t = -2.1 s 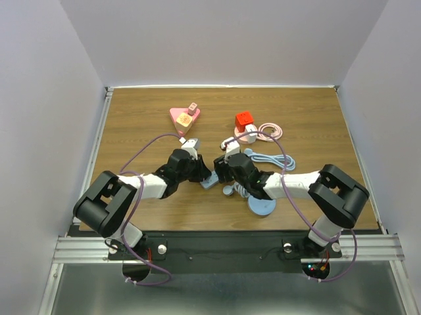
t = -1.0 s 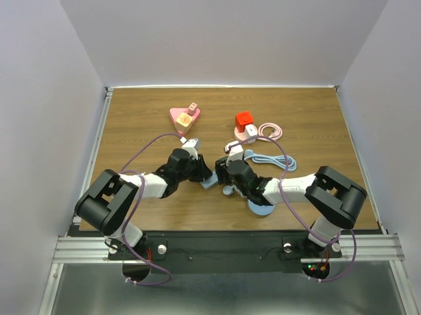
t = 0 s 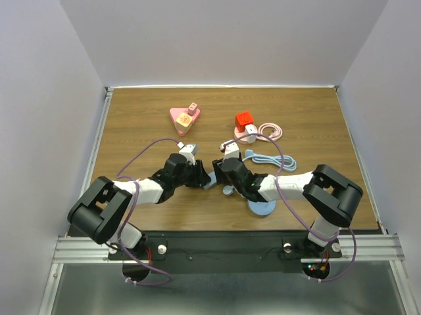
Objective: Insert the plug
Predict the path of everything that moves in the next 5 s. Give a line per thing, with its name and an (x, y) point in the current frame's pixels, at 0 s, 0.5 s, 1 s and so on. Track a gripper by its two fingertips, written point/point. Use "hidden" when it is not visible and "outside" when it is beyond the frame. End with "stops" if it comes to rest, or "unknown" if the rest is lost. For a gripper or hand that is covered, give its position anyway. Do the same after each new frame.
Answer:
light blue power strip: (218, 175) (218, 175) (218, 175) (217, 171) (216, 169) (222, 172) (225, 175) stops
blue disc-shaped socket: (262, 201) (262, 201) (262, 201) (262, 201) (262, 201) (262, 201) (262, 201) (262, 201) (262, 201) (261, 206) (263, 210)
bundled light blue power strip cord: (271, 160) (271, 160) (271, 160) (266, 157) (262, 155) (268, 156) (274, 159) stops
robot's left gripper: (203, 178)/(210, 179) (204, 177)/(211, 178) (204, 177)/(211, 178) (203, 173)/(209, 173) (202, 171)/(209, 171) (209, 175)/(215, 175) (212, 178)/(217, 178) (213, 177)/(218, 178) (210, 179)/(220, 182) (222, 159)/(233, 164) (226, 163)/(238, 169)
robot's right gripper: (215, 177)/(228, 171) (215, 177)/(228, 172) (214, 175)/(227, 170) (211, 168)/(224, 162) (209, 163)/(222, 157) (215, 169)/(229, 161) (219, 171)/(236, 160) (224, 189)/(238, 176) (228, 196)/(241, 183) (235, 192)/(245, 185) (239, 191)/(250, 185)

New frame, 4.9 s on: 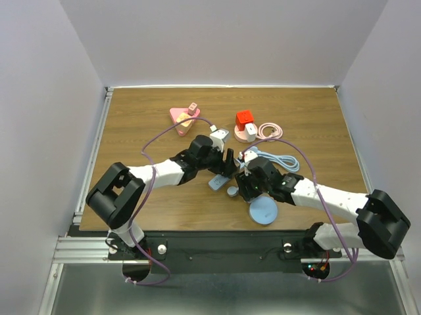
light blue power strip: (225, 175) (223, 174) (218, 170) (210, 163) stops
dark green cube adapter: (229, 165) (227, 163) (221, 159) (213, 152) stops
small round blue plug: (232, 192) (231, 191) (228, 189) (221, 182) (214, 172) (209, 169) (208, 170) (207, 170) (207, 170) hidden hidden
blue disc-shaped socket: (263, 210) (262, 210) (259, 209) (250, 202) (240, 196) (235, 196) (230, 195) (227, 195) (226, 197) stops
bundled light blue power strip cord: (275, 159) (271, 158) (261, 153) (245, 144) stops
robot's left gripper: (224, 163)/(237, 169) (226, 162)/(238, 168) (209, 158)/(223, 161) (205, 150)/(219, 151) (201, 149)/(220, 149) (191, 149)/(210, 148) (191, 163)/(209, 161) (192, 164)/(210, 163) (193, 166)/(210, 165) stops
robot's right gripper: (239, 191)/(250, 185) (238, 193)/(250, 186) (233, 192)/(242, 185) (226, 184)/(235, 178) (218, 174)/(227, 169) (214, 173)/(223, 168) (211, 171)/(221, 167) (210, 170)/(221, 167) (211, 172)/(221, 170) stops

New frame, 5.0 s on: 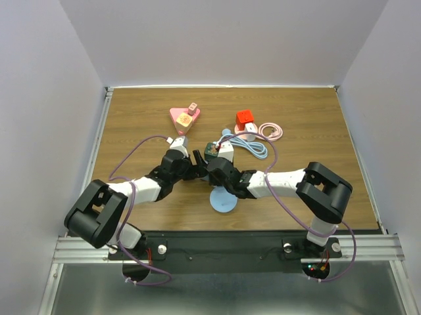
robot's left gripper: (193, 169)/(209, 167) (201, 167)/(206, 166) (201, 167)/(205, 166) (202, 168)/(206, 167) stops
robot's right gripper: (210, 173)/(221, 171) (211, 173)/(221, 172) (211, 174)/(221, 172) (212, 175)/(222, 174) (213, 180)/(228, 178) (215, 172)/(233, 171) (214, 165)/(232, 165) (210, 166)/(226, 166) (213, 168)/(218, 168) stops

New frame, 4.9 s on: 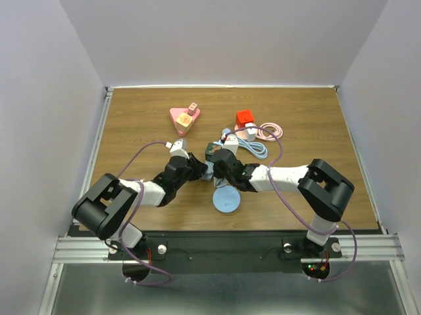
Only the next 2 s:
robot's left gripper: (204, 169)/(206, 169) (203, 168)/(206, 168) (186, 180)/(204, 176) (148, 129)/(167, 121) (142, 129)/(162, 121)
robot's right gripper: (213, 169)/(216, 169) (213, 170)/(218, 169) (216, 167)/(236, 165) (259, 144)/(281, 148) (297, 130)/(318, 141)

